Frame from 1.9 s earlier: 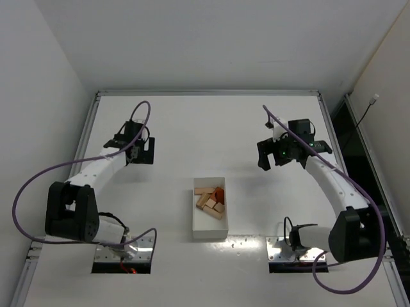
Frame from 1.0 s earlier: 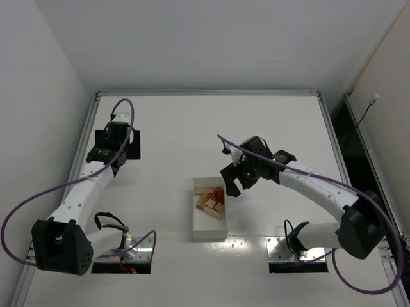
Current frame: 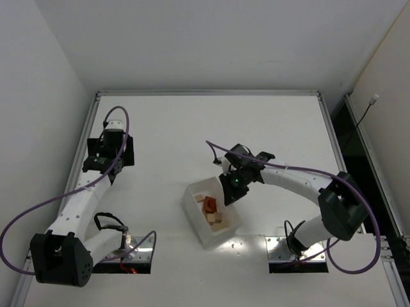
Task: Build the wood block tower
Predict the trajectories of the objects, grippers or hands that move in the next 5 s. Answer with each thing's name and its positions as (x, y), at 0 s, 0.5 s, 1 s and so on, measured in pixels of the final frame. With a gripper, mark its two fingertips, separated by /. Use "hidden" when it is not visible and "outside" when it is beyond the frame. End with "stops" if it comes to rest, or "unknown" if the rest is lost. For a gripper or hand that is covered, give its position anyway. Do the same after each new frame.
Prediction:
white plastic bin: (212, 212) (213, 166) (208, 147) (206, 138) (200, 138) (199, 135) (202, 137) (207, 139) (206, 141) (199, 135) (204, 136)
light wooden plank: (199, 199) (213, 166) hidden hidden hidden (186, 150) (190, 152) (195, 153) (195, 156) (188, 151) (192, 152)
light wooden plank: (218, 226) (230, 179) (232, 155) hidden (208, 141) (207, 139) (210, 142) (215, 144) hidden (209, 195) (209, 195)
wooden cylinder: (205, 215) (217, 191) hidden hidden hidden hidden hidden hidden hidden (201, 181) (202, 181)
small wooden cube: (211, 218) (226, 188) hidden hidden hidden hidden hidden hidden hidden (190, 187) (190, 187)
small wooden cube: (218, 217) (233, 184) hidden hidden hidden hidden hidden hidden hidden hidden hidden
red-brown arch block: (208, 204) (220, 175) hidden hidden (184, 150) (180, 163) (179, 168) stops
red-brown wedge block: (212, 205) (225, 176) hidden hidden hidden (183, 183) stops
robot's left gripper: (100, 159)/(124, 158) (101, 154)/(125, 153) (89, 155)/(114, 151) (87, 155)/(111, 149) (90, 152)/(114, 146) (92, 149)/(116, 144) (91, 147)/(115, 142) (92, 147)/(116, 141) (94, 146)/(117, 141) stops
robot's right gripper: (226, 204)/(226, 204) (225, 147)/(225, 147) (217, 138)/(217, 138) (206, 136)/(206, 136) (197, 138)/(197, 138) (194, 138)/(194, 138) (196, 132)/(196, 132) (201, 128)/(201, 128) (196, 132)/(196, 132) (196, 140)/(196, 140) (201, 141)/(201, 141)

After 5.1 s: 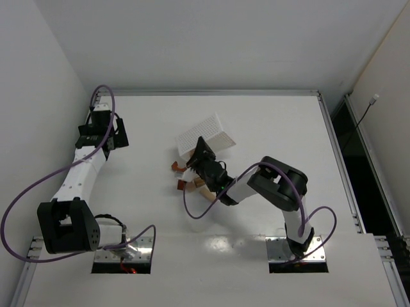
white plastic bin: (205, 136) (204, 137) (203, 130) (201, 119) (199, 119) (198, 114) (201, 100) (260, 77) (294, 113) (298, 116) (299, 117)
light wooden plank: (193, 152) (193, 154) (191, 145) (189, 134) hidden hidden (186, 161) stops
robot's left gripper: (97, 146)/(120, 141) (97, 146)/(120, 141) (96, 144)/(120, 139) (95, 139)/(119, 134) (94, 137)/(118, 132) (96, 138)/(119, 133) (97, 136)/(120, 132) (109, 127)/(132, 124) (120, 117)/(143, 116) (124, 116)/(146, 116) (126, 118)/(147, 117)
robot's right gripper: (200, 138)/(200, 138) (200, 140)/(200, 140) (199, 131)/(199, 131) (196, 110)/(196, 110) (195, 121)/(195, 121) (189, 112)/(189, 112) (200, 96)/(200, 96) (267, 79)/(267, 79) (309, 108)/(309, 108) (313, 109)/(313, 109) (305, 114)/(321, 113)

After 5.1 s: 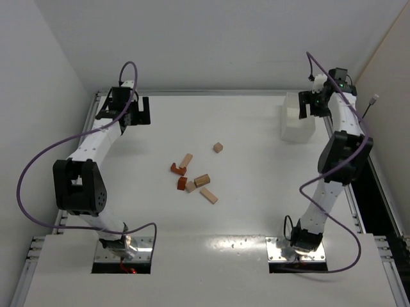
light wooden plank: (186, 161) (186, 161) (186, 161) (186, 161) (187, 158) (189, 152) stops
robot's left gripper: (126, 119)/(147, 119) (164, 142)/(184, 150) (176, 151)/(192, 158) (180, 157)/(192, 162) (186, 163)/(187, 164) (192, 143)/(195, 144) (189, 150)/(192, 151) (182, 150)/(199, 153) (206, 162)/(212, 178) (205, 182)/(199, 201) (213, 186)/(205, 201)
robot's right gripper: (300, 117)/(317, 115) (261, 138)/(278, 126) (270, 149)/(289, 138) (273, 150)/(292, 139) (272, 149)/(290, 138) (271, 149)/(288, 140) (270, 150)/(287, 140) (267, 148)/(284, 139) (264, 154)/(280, 142) (281, 163)/(298, 152) (290, 163)/(309, 153)

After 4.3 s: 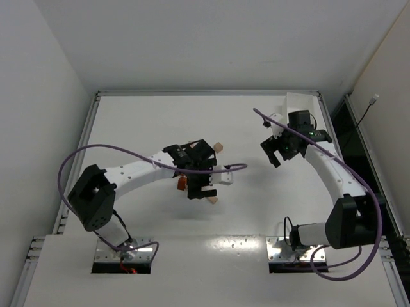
light wooden plank: (209, 195) hidden hidden hidden hidden hidden (187, 126) (183, 134) (180, 146) (183, 149) (188, 150)
robot's left gripper: (203, 180)/(202, 198) (208, 184)/(201, 202) (215, 187)/(208, 200) (213, 193)/(207, 204) (213, 195)/(208, 204) (214, 195)/(213, 198) (228, 131)/(230, 134) (179, 138)/(182, 139) (180, 148)/(183, 148) (182, 148)/(185, 148) (190, 150)/(193, 150)
robot's right gripper: (271, 161)/(286, 149) (287, 163)/(305, 153) (292, 162)/(311, 153) (293, 160)/(313, 151) (293, 159)/(312, 150) (293, 158)/(312, 149) (286, 154)/(305, 147) (283, 150)/(302, 144) (283, 150)/(303, 144) (283, 151)/(303, 146) (284, 153)/(304, 148)

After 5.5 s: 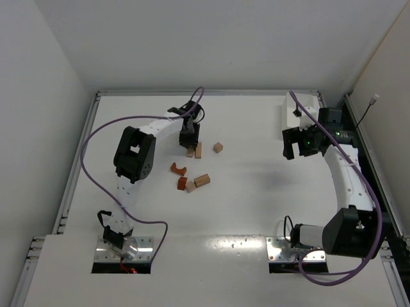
light wooden plank: (199, 150) (199, 150) (199, 150) (199, 150) (199, 150) (199, 150) (199, 150) (199, 150) (201, 166) (207, 165) (207, 164)
light wooden plank: (190, 150) (190, 150) (191, 150) (191, 150) (191, 150) (191, 150) (191, 150) (193, 150) (195, 166) (201, 165) (201, 164)
robot's left gripper: (192, 149)/(195, 149) (192, 148)/(195, 149) (191, 148)/(196, 149) (191, 139)/(198, 140) (187, 144)/(206, 146) (186, 150)/(205, 152) (188, 152)/(204, 154) (194, 150)/(202, 151) (195, 168)/(203, 168) (202, 166)/(211, 166) (200, 165)/(210, 165)

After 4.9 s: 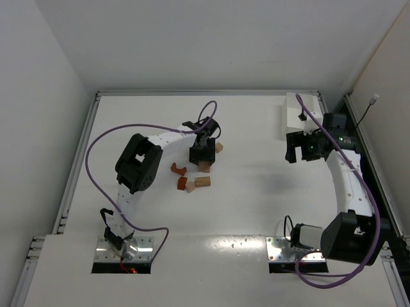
robot's left gripper: (200, 165)/(210, 165) (197, 163)/(215, 164) (175, 115)/(197, 117) (125, 127)/(146, 125) (118, 133)/(139, 129) stops
robot's right gripper: (286, 157)/(306, 153) (286, 157)/(306, 153) (260, 155)/(274, 141) (230, 144)/(240, 131) (216, 150)/(225, 137) (215, 150)/(222, 142) (219, 146)/(221, 143) (207, 138)/(207, 133) (204, 154)/(203, 150) (203, 157)/(203, 153) (203, 160)/(203, 156)

